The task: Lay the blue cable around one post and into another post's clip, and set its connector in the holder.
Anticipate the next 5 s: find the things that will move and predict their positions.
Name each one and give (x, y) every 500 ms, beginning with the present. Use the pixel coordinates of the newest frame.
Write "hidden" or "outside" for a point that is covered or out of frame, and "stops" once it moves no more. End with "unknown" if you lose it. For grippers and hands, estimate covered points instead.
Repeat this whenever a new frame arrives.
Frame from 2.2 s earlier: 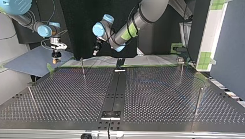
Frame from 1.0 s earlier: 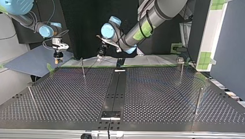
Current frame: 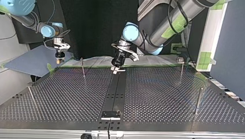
grey cable connector: (61, 61) (62, 61) (62, 61) (62, 60) (63, 60) (63, 60) (64, 61) (61, 62) (62, 66) (65, 69) (61, 70)
robot's left gripper: (113, 71) (119, 69) (125, 65) (129, 56) (133, 48) (138, 41) (140, 35) (136, 37) stops
robot's right gripper: (61, 62) (61, 61) (61, 61) (62, 61) (62, 61) (63, 61) (64, 61) (60, 62) (61, 66) (66, 70) (68, 68)

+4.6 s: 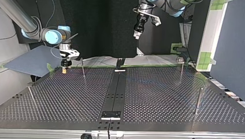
blue cable: (149, 81) (145, 81) (141, 81) (138, 79) (136, 76) (134, 76) (132, 75) stops
grey cable connector: (66, 70) (60, 70) (54, 71) (49, 70) (45, 69) (38, 71) (32, 74) (31, 77) (33, 79) stops
robot's right gripper: (67, 71) (66, 67) (57, 68) (43, 72) (45, 69) (36, 71) (30, 75) (32, 77) (32, 79) (29, 80) (29, 80)

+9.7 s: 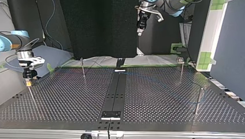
robot's right gripper: (32, 83) (32, 83) (31, 83) (31, 83) (30, 82) (31, 82) (30, 83) (30, 83) (29, 83) (26, 82) (23, 80)

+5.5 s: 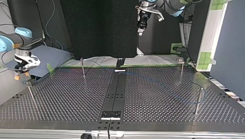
robot's left gripper: (139, 33) (139, 33) (139, 33) (141, 34) (143, 37) (144, 40) (147, 40) stops
robot's right gripper: (22, 76) (23, 72) (35, 66) (47, 67) (64, 68) (81, 62) (93, 49) (106, 44) (111, 40) stops

